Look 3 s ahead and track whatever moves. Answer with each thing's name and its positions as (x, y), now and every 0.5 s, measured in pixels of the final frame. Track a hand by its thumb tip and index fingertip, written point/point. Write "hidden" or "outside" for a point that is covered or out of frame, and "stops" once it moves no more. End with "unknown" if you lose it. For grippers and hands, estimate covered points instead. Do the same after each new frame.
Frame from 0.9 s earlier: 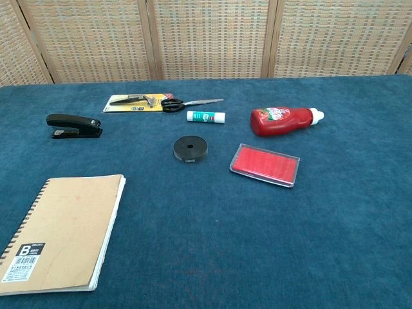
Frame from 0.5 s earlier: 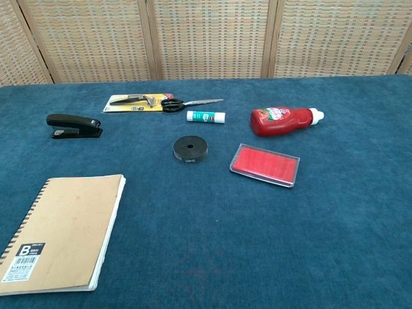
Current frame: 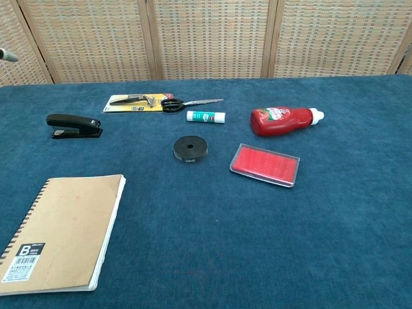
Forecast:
black stapler: (75, 126) (75, 126) (75, 127) (85, 121) (86, 127) (77, 155) (70, 177)
five-fingered robot hand: (0, 97)/(17, 60) (56, 125)/(77, 89) (86, 135)/(91, 120) (91, 126)/(96, 113) (77, 129)/(86, 114) (56, 157)/(72, 140) (46, 182)/(66, 165)

